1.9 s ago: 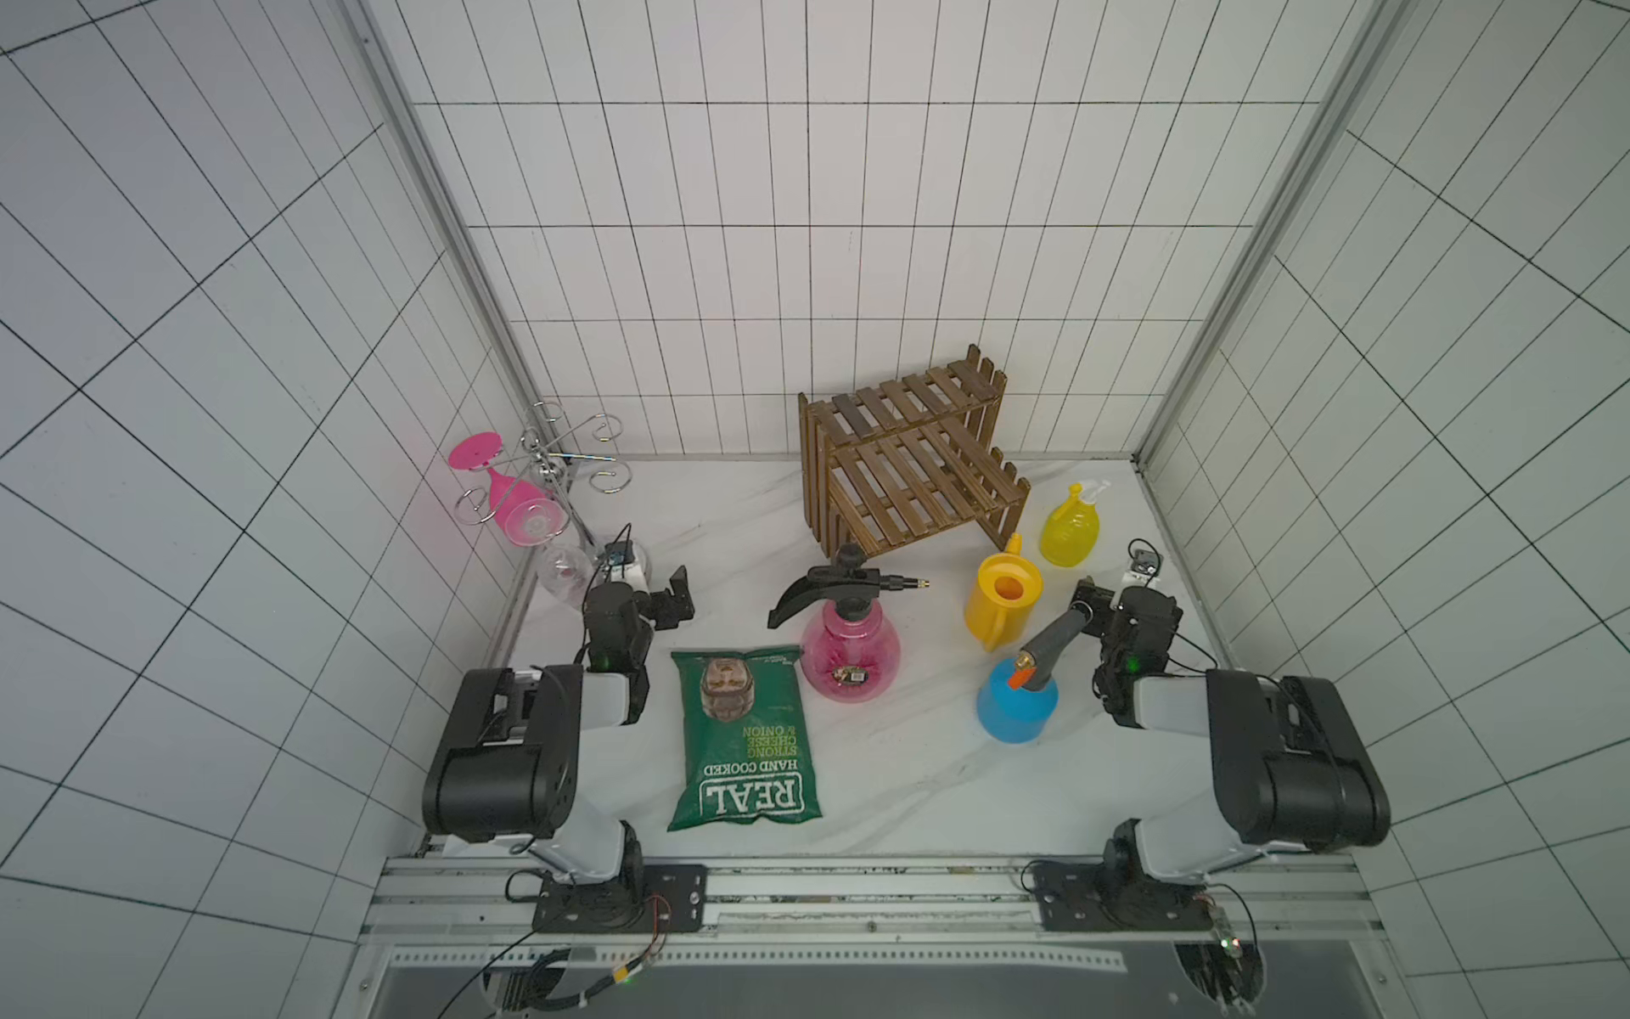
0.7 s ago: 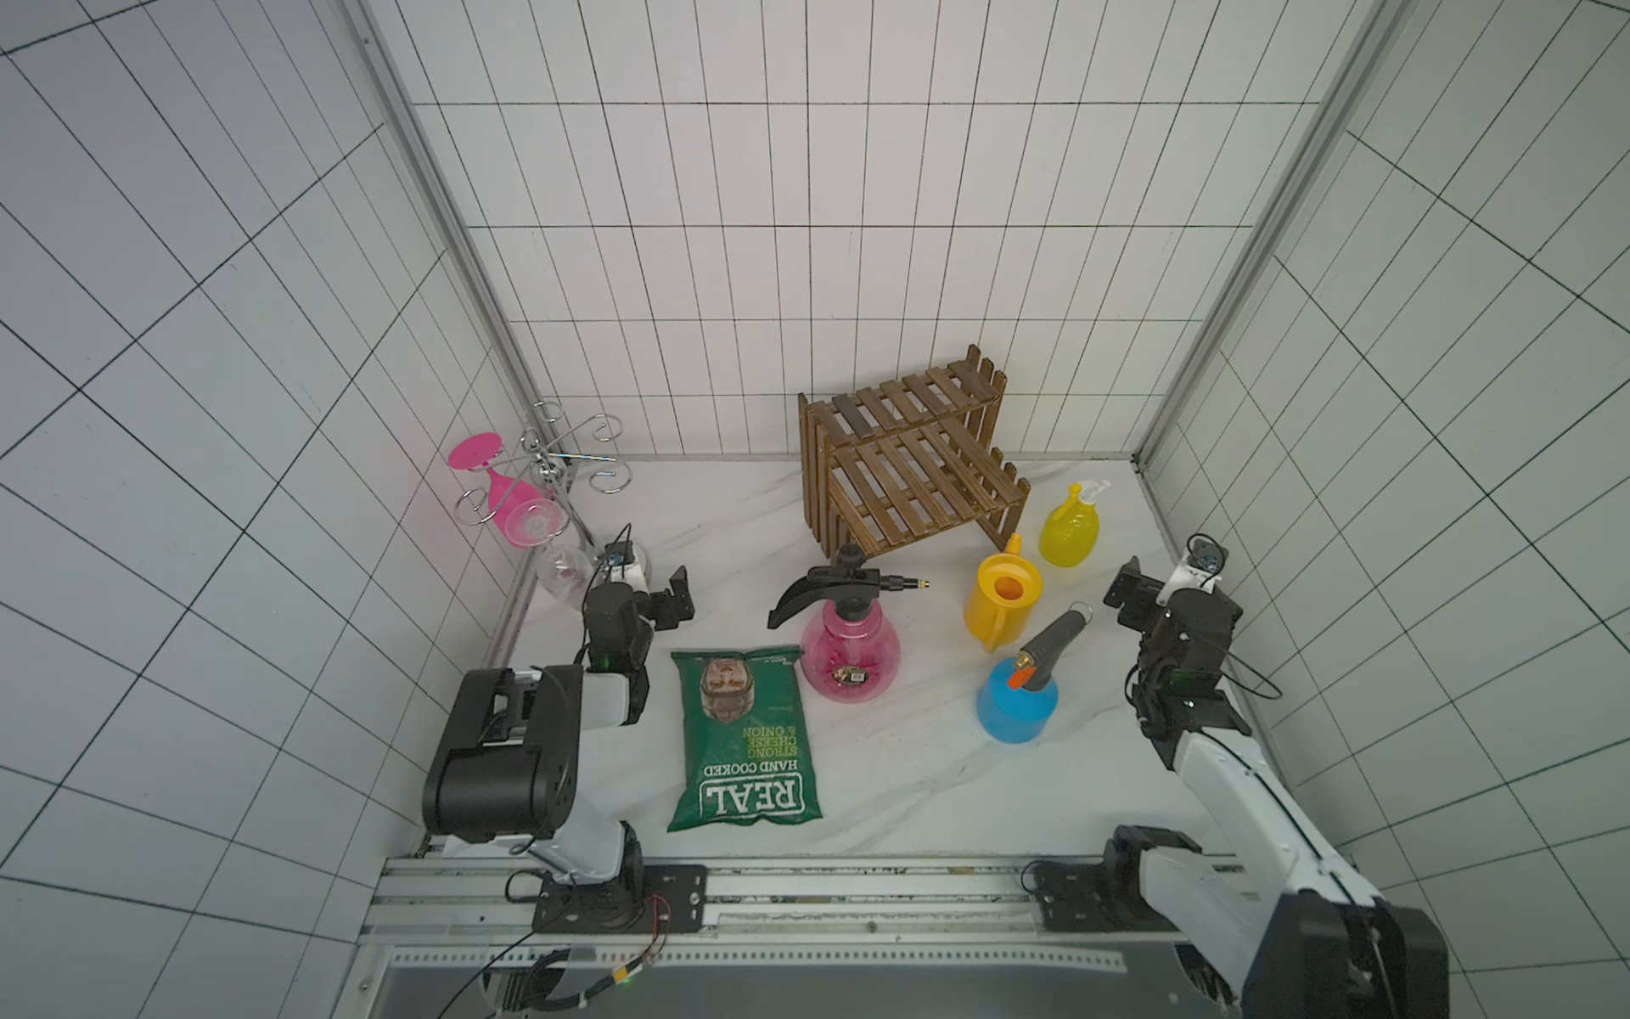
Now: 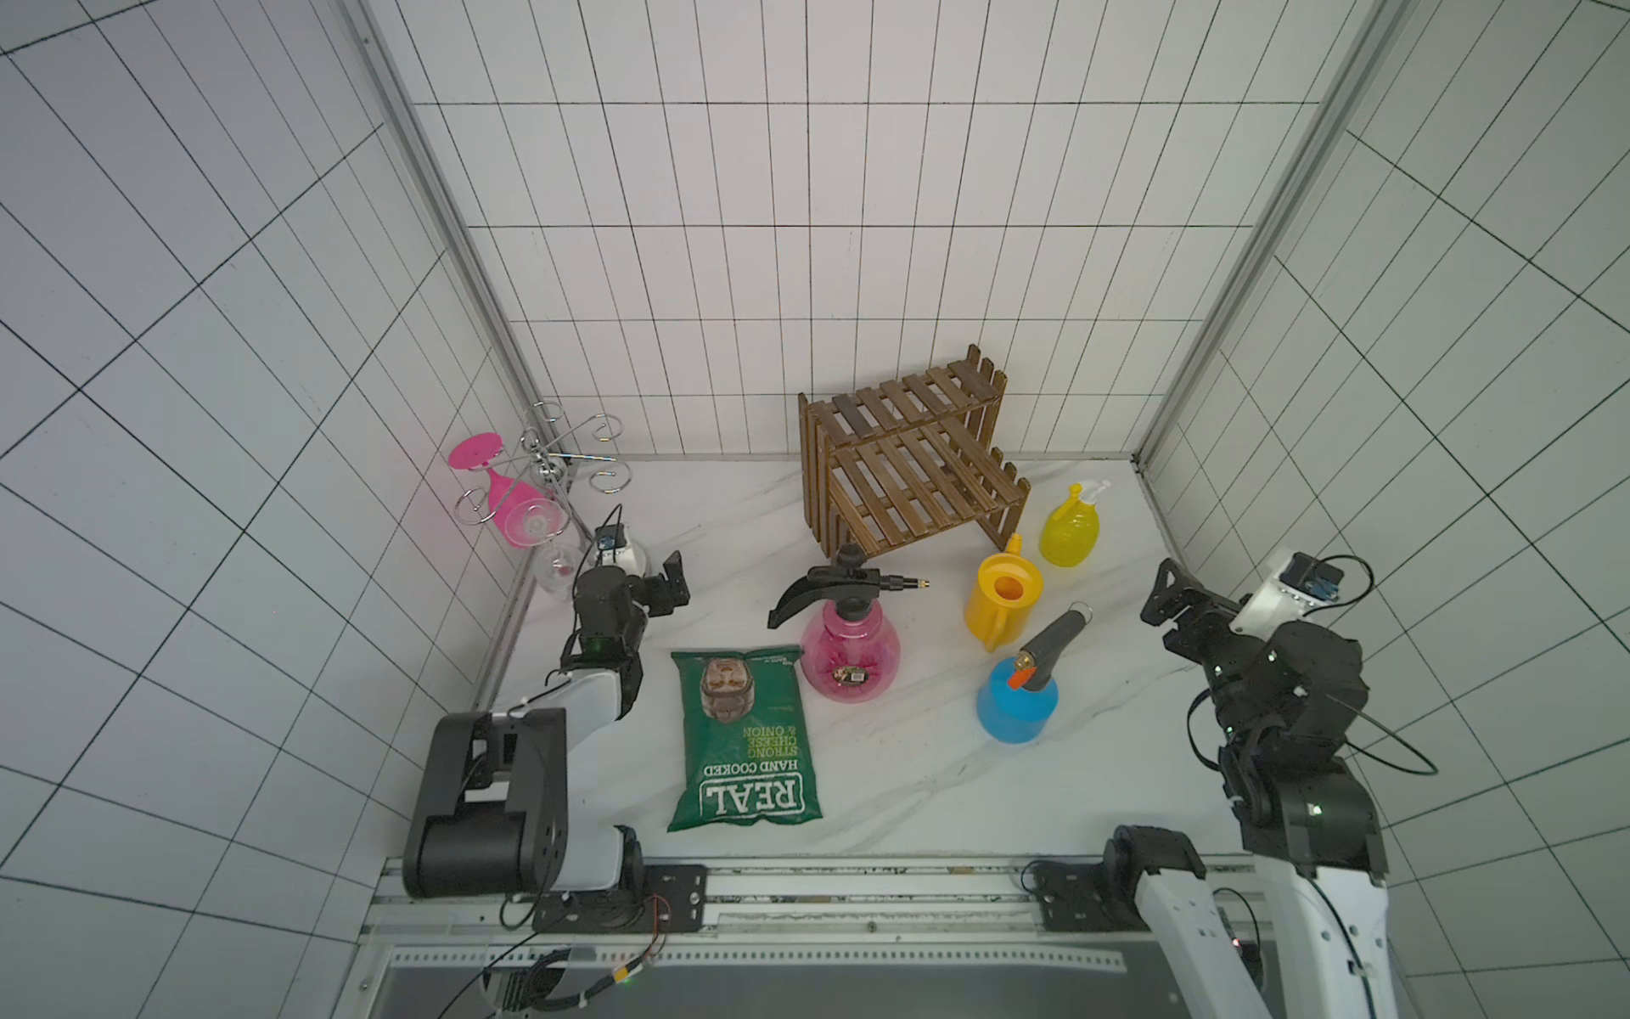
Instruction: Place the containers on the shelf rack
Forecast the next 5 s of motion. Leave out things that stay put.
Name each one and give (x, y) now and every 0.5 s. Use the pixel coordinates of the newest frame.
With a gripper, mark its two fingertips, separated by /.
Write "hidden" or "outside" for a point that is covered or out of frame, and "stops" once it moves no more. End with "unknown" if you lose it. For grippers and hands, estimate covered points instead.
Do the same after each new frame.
robot's left gripper: (616, 565)/(676, 556) (597, 577)/(663, 563) (575, 596)/(637, 565) (598, 570)/(655, 540) (646, 551)/(707, 548) (715, 586)/(764, 637) (743, 603)/(782, 663) (749, 608)/(784, 667) (756, 603)/(786, 661) (808, 584)/(827, 658) (826, 589)/(837, 640)
robot's right gripper: (1164, 561)/(1240, 595) (1118, 578)/(1180, 599) (1072, 595)/(1131, 596) (1012, 585)/(1064, 569) (936, 583)/(964, 535) (909, 635)/(919, 566) (891, 614)/(897, 571) (884, 607)/(886, 581) (889, 602)/(890, 588) (905, 610)/(906, 594) (905, 617)/(904, 601)

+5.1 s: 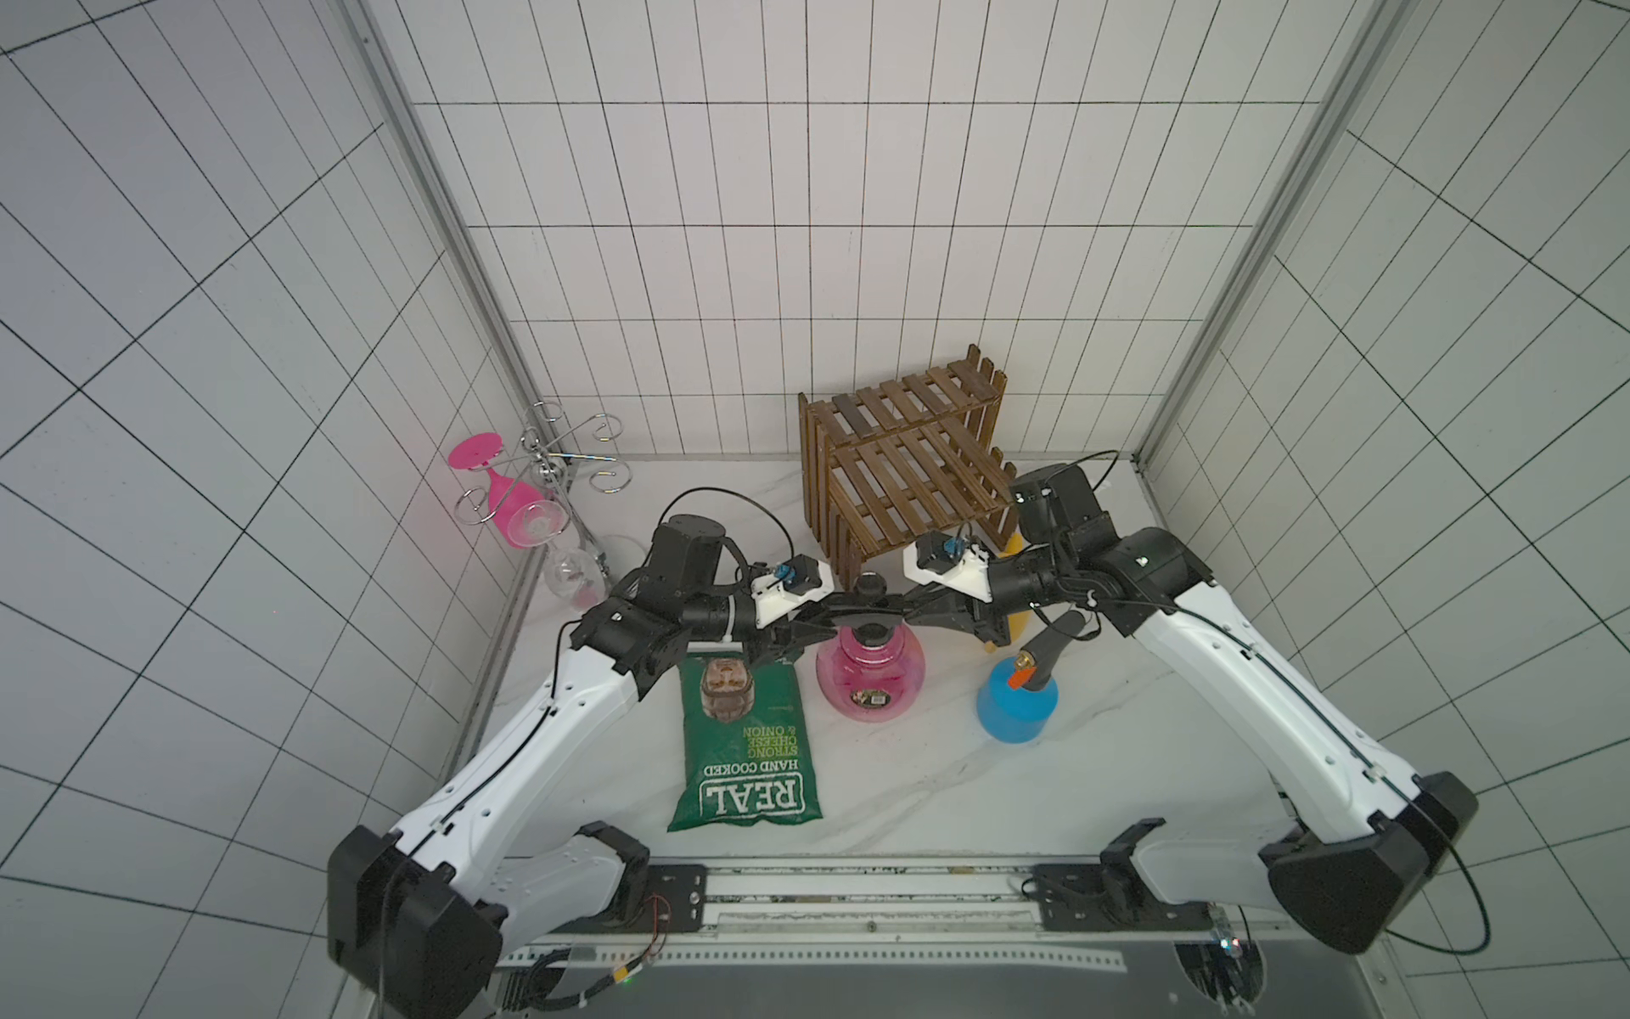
pink pump spray bottle: (866, 652) (876, 657) (886, 652) (892, 638) (930, 537) (993, 418) (998, 410) (993, 420) stops
robot's left gripper: (828, 603)/(834, 634) (833, 611)/(837, 632) (835, 602)/(839, 623) (807, 538)/(839, 612) (695, 556)/(755, 569) (706, 576)/(764, 580) stops
robot's right gripper: (907, 618)/(906, 602) (903, 625)/(904, 587) (890, 596)/(891, 574) (901, 607)/(903, 584) (978, 491)/(992, 477) (1037, 365)/(1059, 360) (1028, 352)/(1050, 347) (1018, 360)/(1038, 356) stops

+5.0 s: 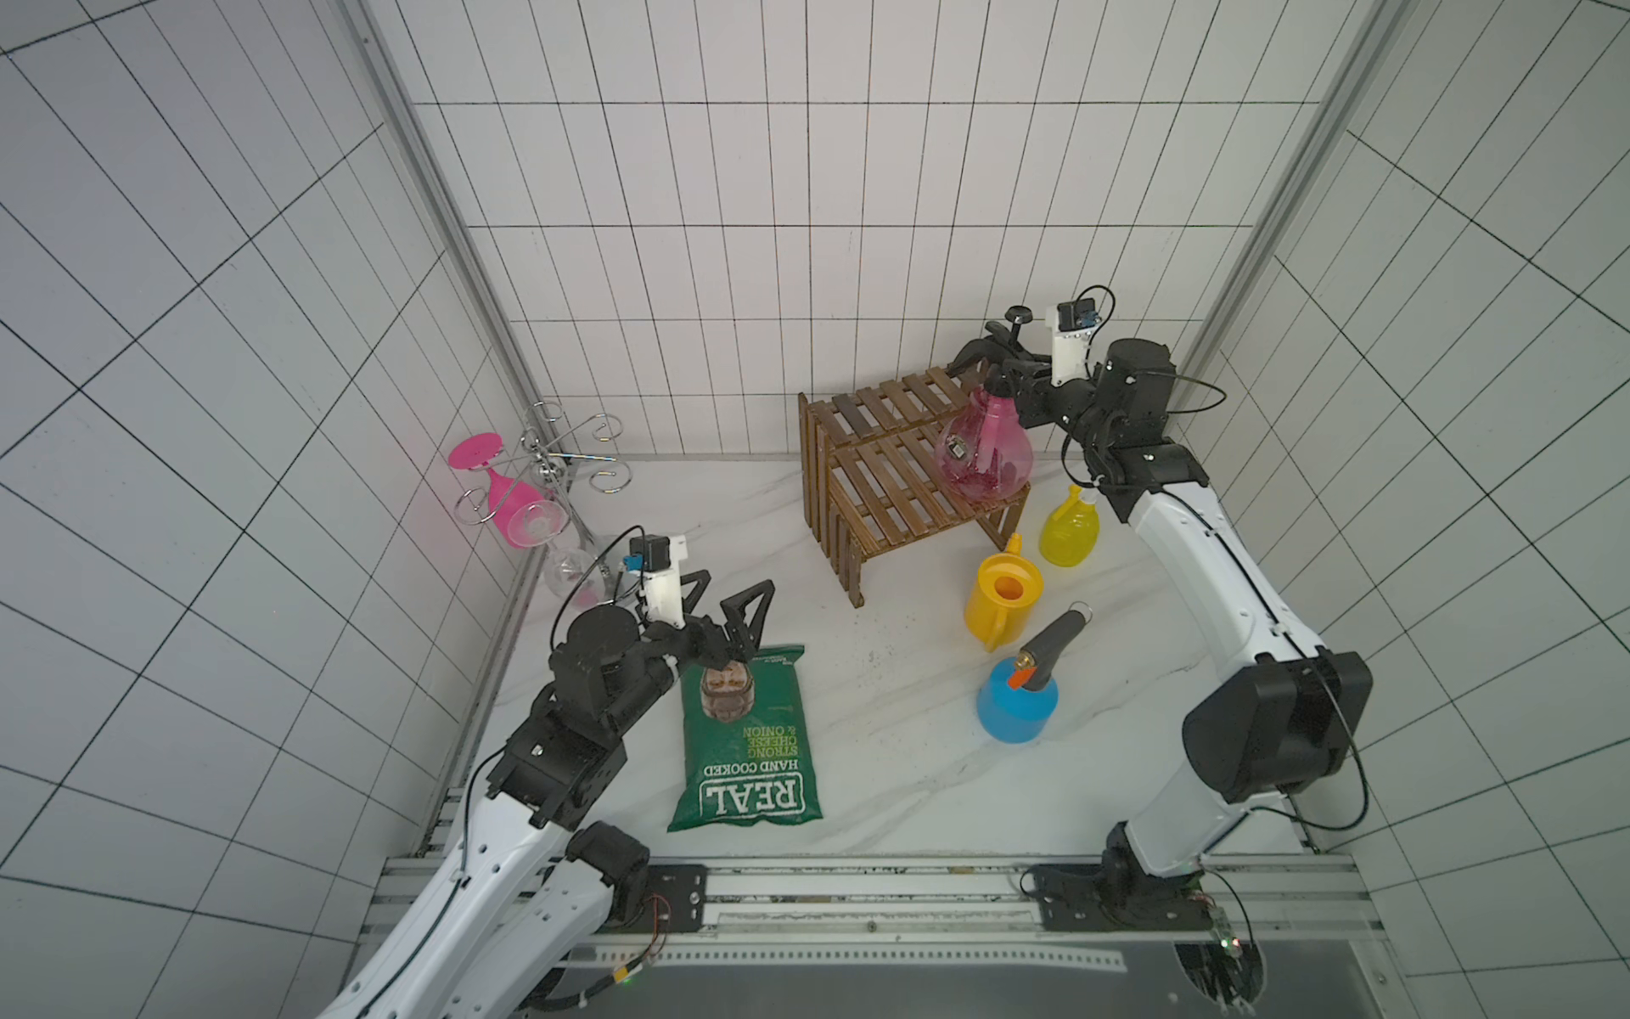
pink pump spray bottle: (986, 423) (1006, 372) (991, 343) (975, 313) (995, 355) (1015, 397) (1038, 418) (1062, 433) (1059, 436) (1042, 433) (998, 388)
wooden slatted shelf rack: (904, 469) (904, 469) (904, 469) (904, 469) (904, 469) (904, 469) (904, 469) (904, 469) (896, 469) (879, 497) (884, 523)
robot's left gripper: (709, 574)/(769, 586) (710, 572)/(771, 584) (711, 571)/(772, 585) (712, 571)/(773, 585) (758, 565)/(799, 552) (849, 613)/(874, 576) (898, 590)/(905, 541) (890, 559)/(885, 520) (876, 548)/(872, 525) (847, 586)/(846, 562) (851, 623)/(854, 584)
robot's right gripper: (1010, 360)/(1029, 356) (1036, 309)/(1058, 304) (1049, 231)/(1073, 225) (1004, 252)/(1026, 248) (1032, 251)/(1054, 247) (1090, 318)/(1112, 313) (1128, 375)/(1151, 368) (1152, 382)/(1176, 373) (1144, 386)/(1170, 377) (1107, 376)/(1131, 368) (1040, 312)/(1063, 303)

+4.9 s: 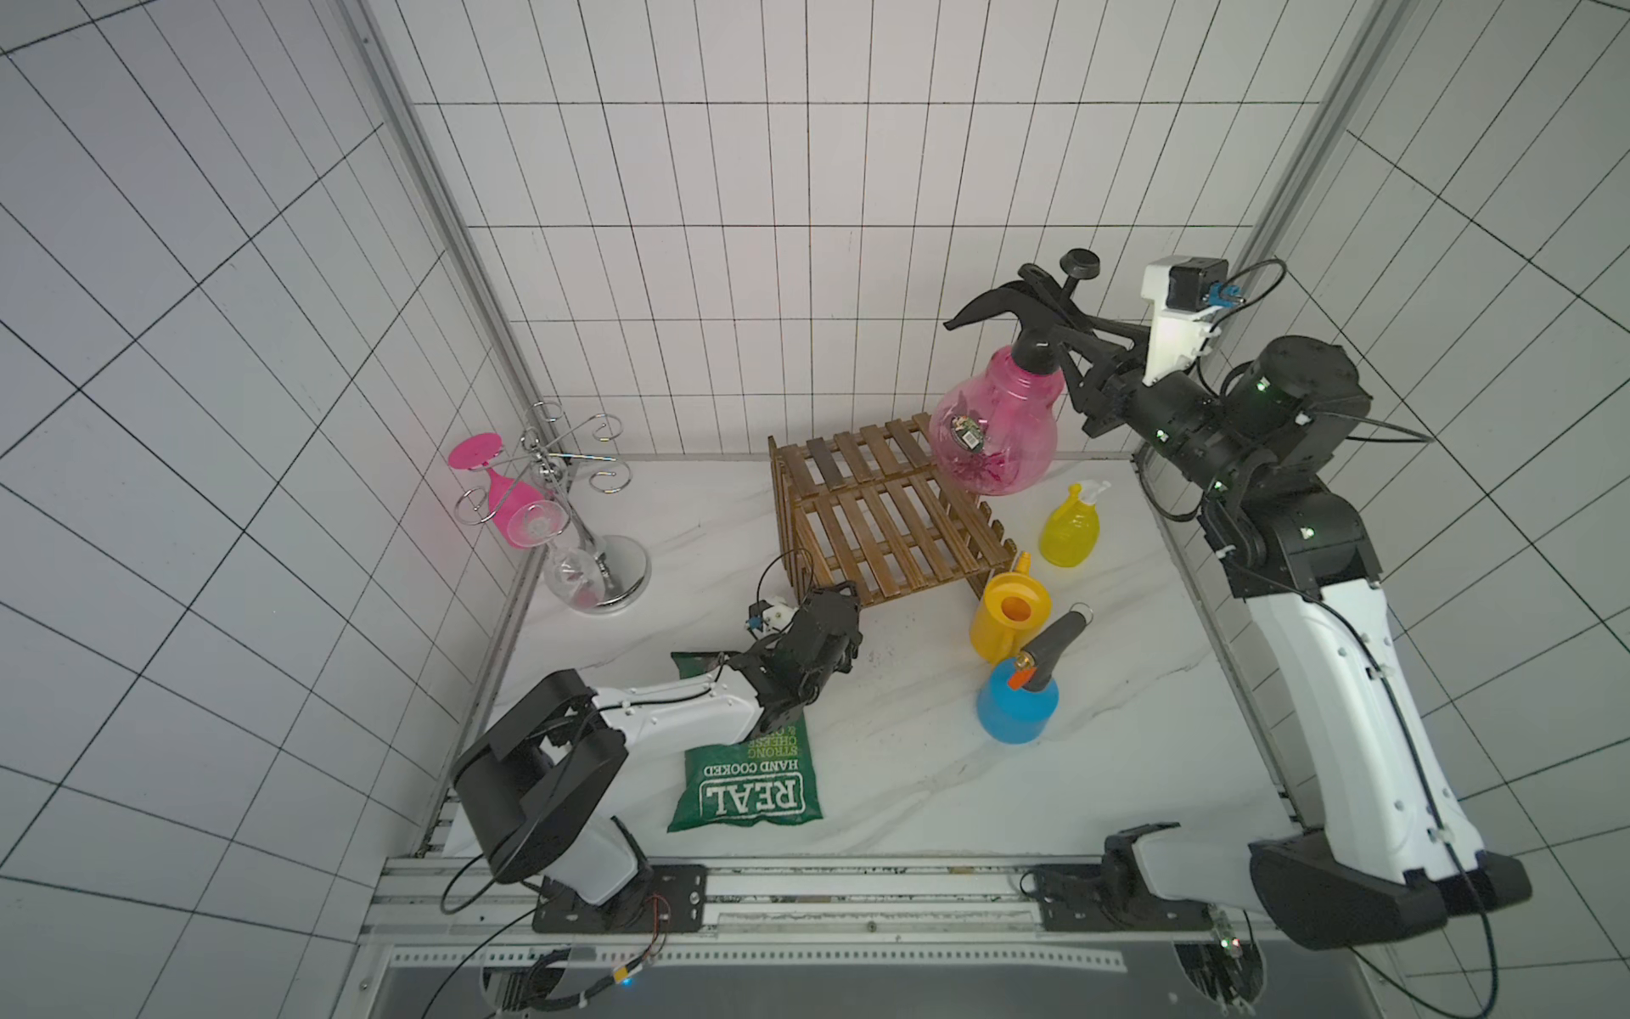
pink pump spray bottle: (1003, 395) (976, 361) (950, 362) stops
robot's left gripper: (851, 615)/(853, 585) (841, 607)/(848, 559) (737, 592)/(759, 558) (689, 607)/(722, 580) (683, 609)/(716, 581) (679, 613)/(711, 585) (704, 605)/(744, 590) (883, 647)/(926, 698) (996, 664)/(1040, 721) (1025, 632)/(1062, 665) (1044, 645)/(1061, 662)
robot's right gripper: (1056, 329)/(1080, 320) (1004, 289)/(1028, 281) (972, 290)/(994, 282) (970, 294)/(993, 287) (961, 292)/(1000, 279) (959, 292)/(1003, 277) (1001, 309)/(1065, 281) (1054, 595)/(1105, 576) (1106, 639)/(1175, 656) (1116, 644)/(1188, 664) (1116, 646)/(1193, 661)

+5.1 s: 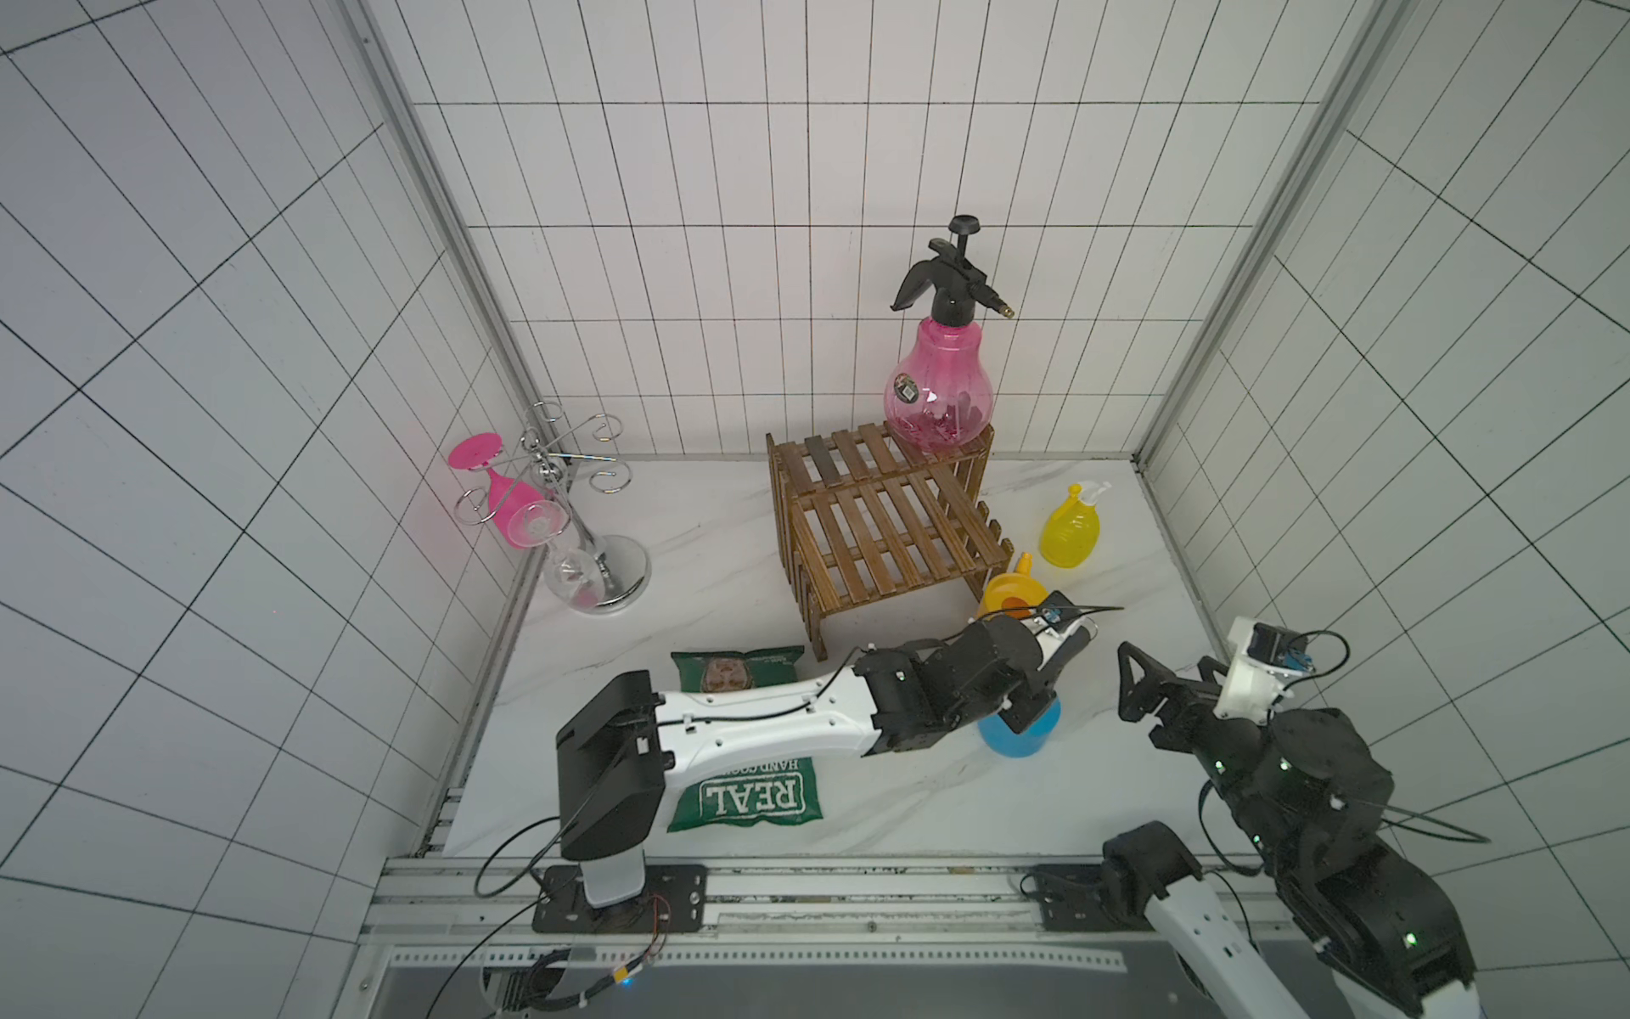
blue spray bottle with grey head: (1024, 701) (958, 731) (843, 685) (853, 698) (874, 698) (878, 689) (877, 695) (884, 684) (896, 660) (894, 543) (871, 436)
robot's left gripper: (1042, 651)/(1058, 668) (961, 683)/(971, 708) (834, 636)/(843, 659) (848, 647)/(852, 672) (867, 640)/(870, 666) (869, 633)/(872, 659) (865, 623)/(869, 649) (853, 588)/(868, 680) (695, 539)/(770, 582) (656, 624)/(726, 617) (649, 620)/(720, 611)
robot's right gripper: (1120, 646)/(1198, 659) (1113, 647)/(1189, 637) (996, 663)/(1035, 610) (951, 669)/(951, 596) (903, 701)/(894, 631) (881, 690)/(874, 647) (876, 681)/(869, 653) (876, 680)/(869, 652) (899, 649)/(899, 619) (894, 526)/(908, 506) (864, 408)/(888, 396)

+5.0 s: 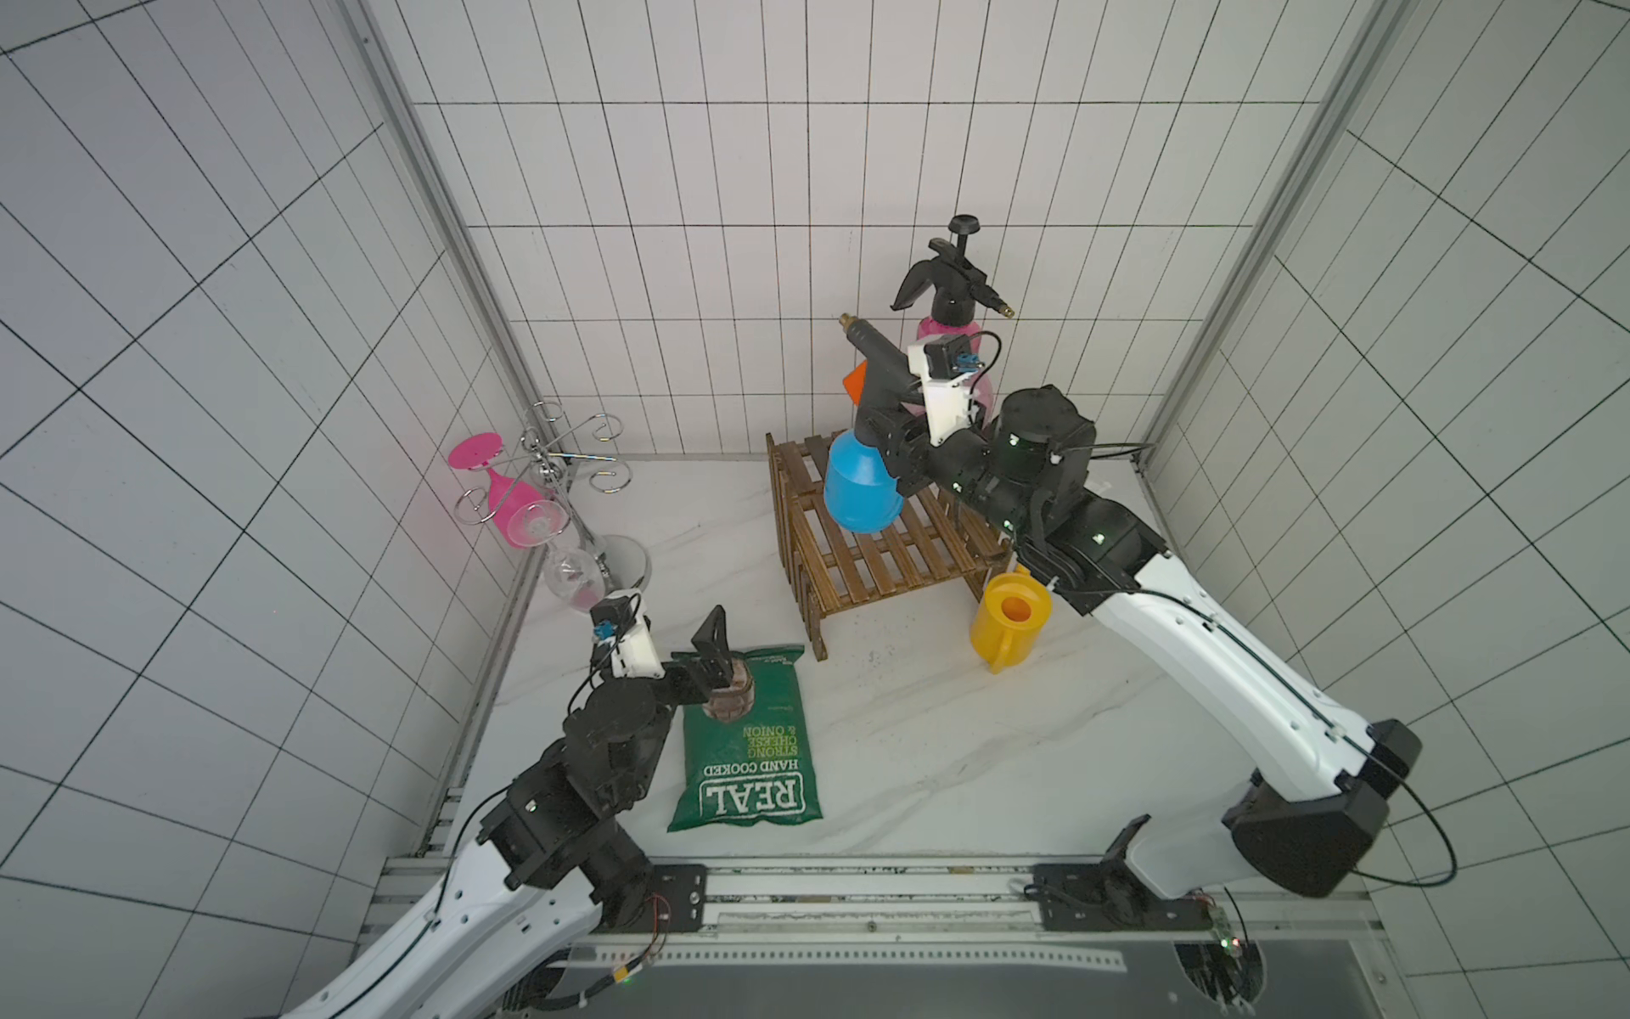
blue spray bottle with grey head: (871, 436) (847, 392) (832, 387) (823, 390) (818, 395) (820, 395) (825, 403) (871, 543) (955, 813) (1009, 818) (1009, 818)
robot's left gripper: (649, 620)/(720, 611) (648, 618)/(720, 611) (646, 614)/(719, 609) (646, 611)/(720, 608) (649, 611)/(722, 609) (649, 611)/(723, 609) (647, 607)/(720, 607) (677, 604)/(746, 611) (727, 603)/(790, 612) (729, 602)/(791, 610) (749, 612)/(807, 630)
robot's right gripper: (864, 408)/(888, 396) (838, 349)/(864, 339) (815, 360)/(839, 350) (812, 359)/(836, 350) (806, 363)/(830, 353) (796, 368)/(837, 351) (809, 420)/(874, 385) (936, 564)/(995, 511) (1007, 640)/(1074, 618) (987, 646)/(1049, 636) (1024, 670)/(1082, 706)

